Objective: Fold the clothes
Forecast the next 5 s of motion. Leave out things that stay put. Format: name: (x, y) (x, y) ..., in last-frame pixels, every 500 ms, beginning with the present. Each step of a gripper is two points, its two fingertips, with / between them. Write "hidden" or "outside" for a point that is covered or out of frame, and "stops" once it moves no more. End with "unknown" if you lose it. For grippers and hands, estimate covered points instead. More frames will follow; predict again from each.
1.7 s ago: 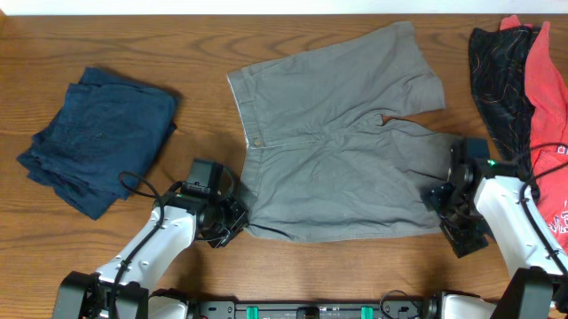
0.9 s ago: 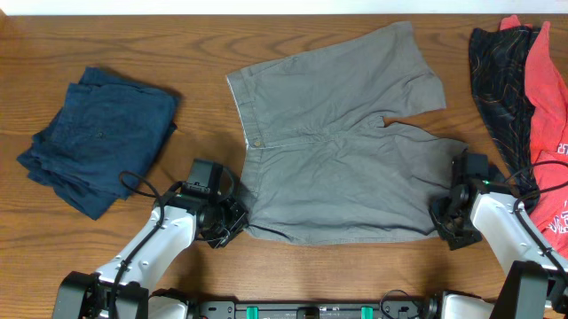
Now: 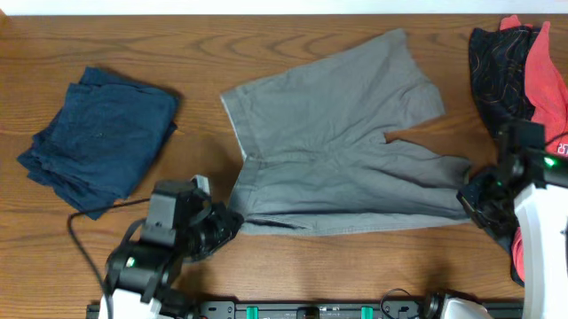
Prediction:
grey shorts: (340, 144) (338, 133) (336, 122) (327, 112) (325, 110) (325, 113) (334, 140) (342, 165) (342, 166) (342, 166) (341, 170)
robot's left gripper: (241, 220)/(241, 220) (230, 190)/(231, 189) (213, 124)/(214, 123) (216, 96)/(219, 94) (213, 106)/(236, 87) (229, 148)/(257, 131) (226, 197)/(259, 178) (211, 180)/(247, 166) (218, 136)/(248, 125) (231, 136)/(232, 136) (228, 178)/(229, 178)
robot's right gripper: (475, 216)/(475, 216) (475, 139)/(475, 139) (436, 75)/(436, 75) (407, 47)/(416, 50) (379, 55)/(408, 69) (375, 113)/(395, 119) (397, 158)/(412, 163) (403, 142)/(443, 158) (399, 129)/(436, 144) (396, 117)/(423, 129) (378, 103)/(400, 121)

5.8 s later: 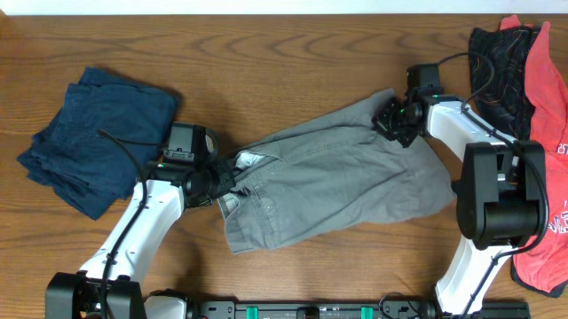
grey shorts: (340, 175) (341, 172) (340, 172) (340, 172) (339, 171) (340, 171) (341, 172) (317, 163) (296, 155) stops
robot's left gripper: (228, 184)/(228, 183) (231, 184)/(231, 184) (227, 185)/(228, 184) (206, 176)/(229, 161) (208, 204)/(241, 181) (242, 208)/(261, 200) (242, 204)/(242, 204) (236, 148)/(237, 147) (236, 134)/(237, 134) (236, 134)/(237, 134) (237, 127)/(238, 127)
robot's right gripper: (376, 129)/(376, 129) (399, 95)/(399, 95) (385, 92)/(385, 92) (372, 85)/(389, 95) (392, 132)/(400, 135) (394, 138)/(400, 140) (379, 141)/(379, 141) (324, 166)/(324, 166) (271, 188)/(271, 188) (346, 142)/(346, 142) (372, 181)/(372, 181)

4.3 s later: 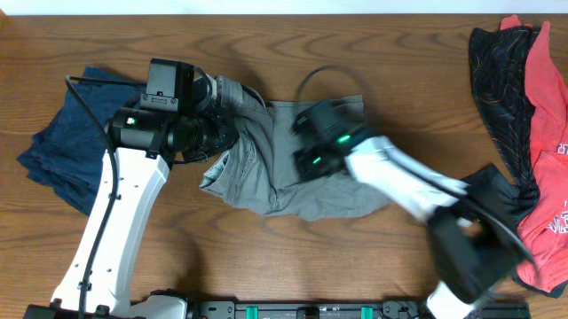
grey shorts: (295, 155) (293, 153) (301, 150) (310, 153) (311, 158) (312, 159) (320, 162) (328, 164) (334, 167) (334, 167) (344, 163)
robot's left gripper: (236, 134)/(237, 134) (236, 131)/(237, 131) (265, 117)/(266, 117) (318, 131)/(319, 131) (311, 129)/(325, 124) (267, 114)/(281, 110) (261, 169)/(275, 165) (280, 208)/(294, 203) (271, 113)/(285, 111) (265, 144)/(278, 142) (273, 199)/(285, 197)
robot's right gripper: (306, 164)/(306, 164) (371, 167)/(371, 167) (367, 182)/(367, 182) (352, 188)/(352, 188) (368, 191)/(373, 191) (357, 136)/(357, 136) (323, 206)/(323, 206) (383, 170)/(383, 170) (350, 122)/(350, 122) (343, 128)/(343, 128) (343, 108)/(343, 108)

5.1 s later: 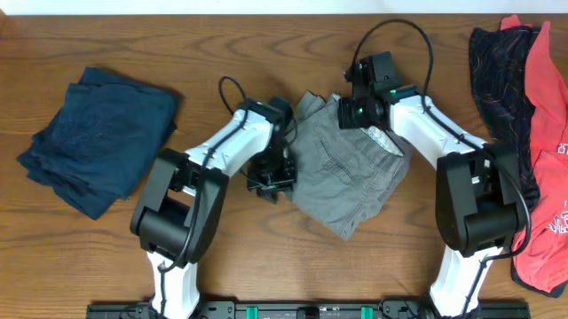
grey shorts: (346, 162) (336, 163) (332, 163) (342, 169) (344, 170) (344, 170) (343, 170) (295, 140) (247, 109) (168, 94) (135, 96)
robot's left gripper: (279, 202)/(291, 201) (260, 114)/(276, 113) (257, 139)/(271, 137) (272, 199)/(282, 198) (264, 152)/(302, 150) (277, 145)/(311, 145) (297, 150)/(331, 150) (324, 151)/(325, 151) (220, 92)/(221, 91) (116, 77)/(117, 77) (70, 83)/(71, 83)
robot's right gripper: (343, 117)/(343, 117) (371, 137)/(371, 137) (373, 180)/(373, 180) (386, 127)/(392, 128) (386, 142)/(392, 143) (386, 145)/(392, 146) (386, 145)/(391, 146) (388, 155)/(391, 155) (415, 147)/(418, 147) (416, 152)/(418, 153) (417, 152)/(419, 152)

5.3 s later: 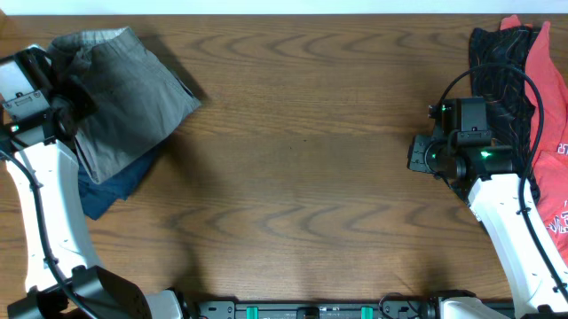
grey shorts: (122, 99) (114, 113) (109, 119) stops
robot's left gripper: (66, 97)/(67, 96) (53, 119)/(54, 118) (31, 148)/(65, 119) (29, 108)/(59, 80) (44, 151)/(68, 120) (33, 143)/(57, 109) (66, 108)/(103, 79) (164, 194)/(207, 178) (167, 202)/(215, 196) (157, 209)/(207, 210) (157, 210)/(206, 211)
robot's right gripper: (417, 152)/(420, 152) (417, 152)/(420, 153) (417, 152)/(421, 153) (417, 153)/(421, 154) (417, 160)/(421, 161) (400, 161)/(436, 167) (394, 155)/(437, 162) (392, 185)/(436, 190) (392, 202)/(435, 210) (414, 203)/(461, 207) (414, 211)/(461, 216)

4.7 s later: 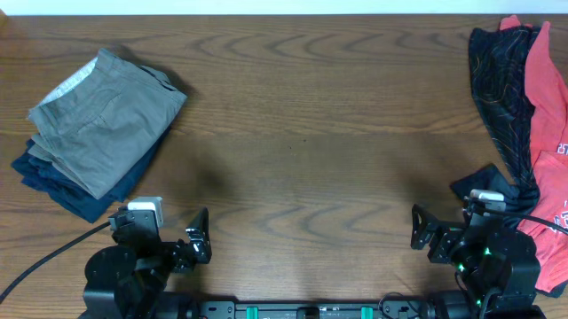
robot's left gripper: (157, 210)/(206, 211) (157, 210)/(206, 211) (157, 210)/(206, 211) (157, 210)/(206, 211) (157, 210)/(206, 211) (157, 210)/(206, 211) (157, 210)/(206, 211) (158, 223)/(206, 224) (163, 192)/(210, 196) (161, 180)/(208, 183) (161, 180)/(208, 183)
robot's right gripper: (415, 207)/(462, 211) (414, 213)/(461, 218) (412, 210)/(459, 211) (405, 184)/(453, 178) (403, 182)/(452, 173) stops

